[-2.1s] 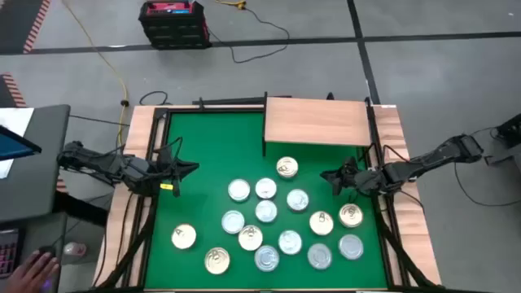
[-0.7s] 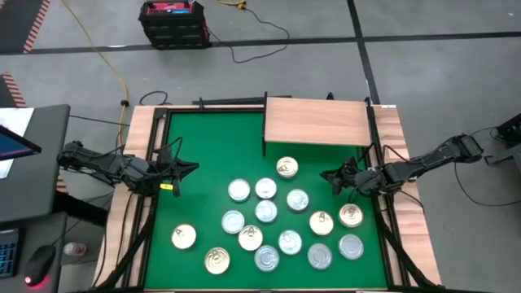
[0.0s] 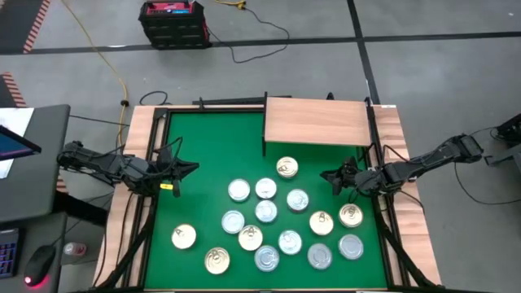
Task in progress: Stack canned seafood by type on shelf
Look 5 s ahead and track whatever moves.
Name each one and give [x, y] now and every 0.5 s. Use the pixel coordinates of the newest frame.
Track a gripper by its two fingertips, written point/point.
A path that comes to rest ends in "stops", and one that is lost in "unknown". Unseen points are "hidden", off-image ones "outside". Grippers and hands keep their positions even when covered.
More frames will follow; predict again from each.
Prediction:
silver can with green label: [239, 190] [239, 190] [239, 190] [239, 190] [239, 190] [237, 189] [226, 177] [230, 173] [229, 174] stops
robot's left gripper: [200, 165]/[200, 165] [200, 161]/[200, 161] [210, 170]/[210, 170] [219, 180]/[222, 182] [228, 181]/[233, 184] [229, 184]/[229, 184] [222, 177]/[222, 177] [218, 159]/[219, 159] [219, 152]/[227, 157] [219, 152]/[228, 159] [216, 163]/[227, 172]
robot's right gripper: [321, 174]/[323, 172] [318, 157]/[319, 157] [296, 171]/[297, 169] [274, 180]/[276, 176] [272, 189]/[274, 185] [273, 194]/[275, 190] [274, 195]/[276, 191] [274, 192]/[276, 188] [272, 185]/[275, 181] stops

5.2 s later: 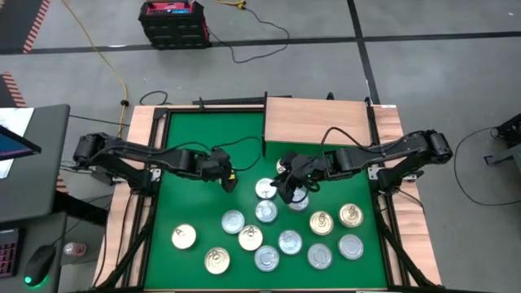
silver can with green label: [227, 177] hidden [235, 171] [250, 161] [268, 141] [281, 124] [287, 120] [287, 124] stops
robot's left gripper: [222, 166]/[233, 175] [222, 172]/[231, 180] [229, 174]/[232, 180] [241, 165]/[241, 173] [263, 137]/[265, 145] [282, 117]/[282, 125] [283, 118]/[283, 127] [282, 120]/[282, 135] [280, 124]/[281, 141] [257, 167]/[258, 183] [229, 204]/[232, 213]
robot's right gripper: [271, 184]/[275, 179] [271, 185]/[275, 179] [272, 187]/[275, 180] [266, 187]/[270, 173] [296, 171]/[305, 160] [319, 179]/[332, 169] [329, 184]/[342, 174] [330, 182]/[343, 172] [327, 183]/[338, 172] [308, 198]/[317, 186] [292, 199]/[298, 187]

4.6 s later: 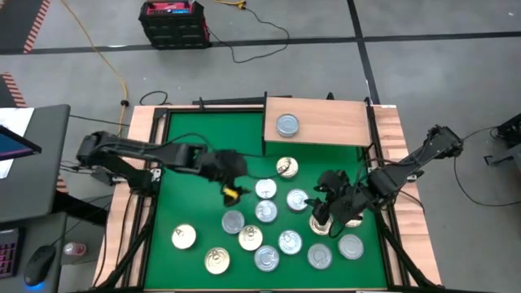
silver can with green label: [233, 221] [233, 221] [233, 221] [233, 220] [234, 211] [232, 196] [242, 198] [244, 199] [238, 194] [263, 160] [283, 129]
robot's left gripper: [248, 177]/[250, 192] [227, 205]/[231, 212] [230, 207]/[232, 211] [231, 209]/[232, 210] [224, 202]/[224, 202] [218, 192]/[218, 192] [227, 184]/[229, 198] [245, 190]/[242, 205] [240, 193]/[239, 199] [262, 154]/[263, 159] [283, 110]/[286, 110]
robot's right gripper: [304, 200]/[312, 188] [290, 199]/[296, 186] [290, 199]/[296, 186] [290, 200]/[296, 187] [290, 200]/[296, 187] [290, 200]/[296, 187] [289, 198]/[295, 185] [288, 200]/[294, 189] [288, 198]/[294, 187] [290, 199]/[296, 188] [294, 198]/[300, 187]

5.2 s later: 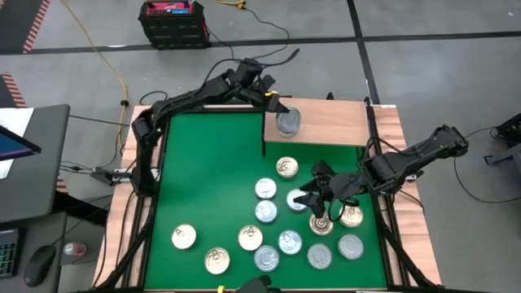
gold pull-tab can: [184, 236] [184, 236] [184, 236] [184, 236] [184, 236] [184, 236] [184, 236] [185, 236] [196, 228] [208, 216] [211, 214]
robot's left gripper: [284, 111]/[287, 111] [281, 110]/[285, 111] [280, 109]/[287, 111] [279, 93]/[283, 106] [248, 161]/[248, 171] [196, 208]/[196, 216] [192, 217]/[189, 226] [191, 226]/[189, 230] [199, 211]/[199, 212] [200, 194]/[201, 195] [203, 200]/[212, 212]
robot's right gripper: [294, 199]/[300, 188] [294, 198]/[300, 187] [294, 198]/[300, 187] [296, 197]/[302, 187] [294, 189]/[301, 178] [288, 179]/[293, 165] [288, 181]/[293, 167] [289, 182]/[294, 168] [288, 182]/[293, 168] [288, 180]/[294, 167] [284, 182]/[290, 169]

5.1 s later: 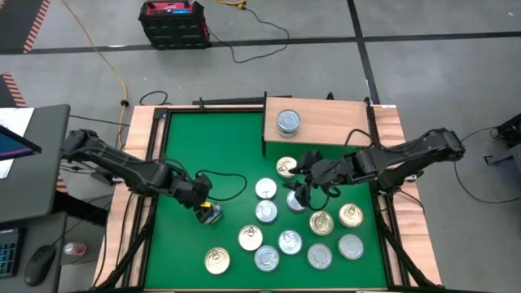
gold pull-tab can: [212, 214] [208, 213] [211, 204] [241, 171] [287, 125] [313, 122] [329, 128] [325, 129] stops
robot's left gripper: [202, 203]/[212, 216] [198, 212]/[207, 226] [205, 204]/[209, 213] [230, 172]/[232, 183] [282, 123]/[283, 135] [308, 114]/[309, 126] [325, 124]/[321, 133] [322, 126]/[318, 135] [320, 125]/[316, 139] [319, 115]/[319, 132] [312, 103]/[315, 118]
robot's right gripper: [283, 184]/[289, 171] [282, 185]/[288, 172] [282, 188]/[287, 174] [287, 183]/[292, 168] [315, 161]/[326, 150] [324, 149]/[336, 143] [335, 137]/[346, 129] [344, 139]/[352, 131] [342, 142]/[351, 134] [341, 154]/[350, 144] [346, 161]/[354, 150]

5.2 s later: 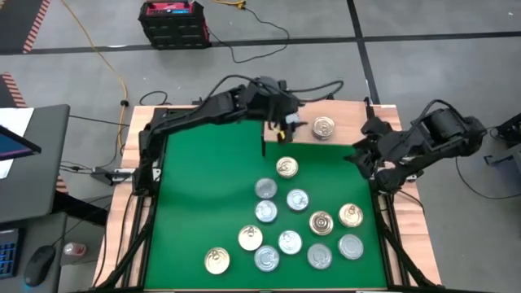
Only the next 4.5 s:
gold pull-tab can: [250, 238] [250, 238] [250, 238] [250, 238] [250, 238] [250, 238] [249, 225] [238, 202] [231, 188] [226, 177]
robot's left gripper: [304, 109]/[306, 125] [304, 143]/[302, 157] [287, 174]/[285, 184] [237, 199]/[236, 207] [238, 216]/[240, 223] [242, 222]/[246, 228] [241, 213]/[241, 213] [228, 189]/[228, 189] [225, 178]/[225, 178] [221, 168]/[221, 168]
robot's right gripper: [343, 158]/[351, 147] [325, 174]/[334, 164] [326, 182]/[334, 172] [297, 175]/[308, 169] [294, 201]/[303, 192] [302, 220]/[310, 208] [302, 220]/[310, 208] [299, 216]/[307, 205] [297, 216]/[304, 204] [296, 213]/[304, 201]

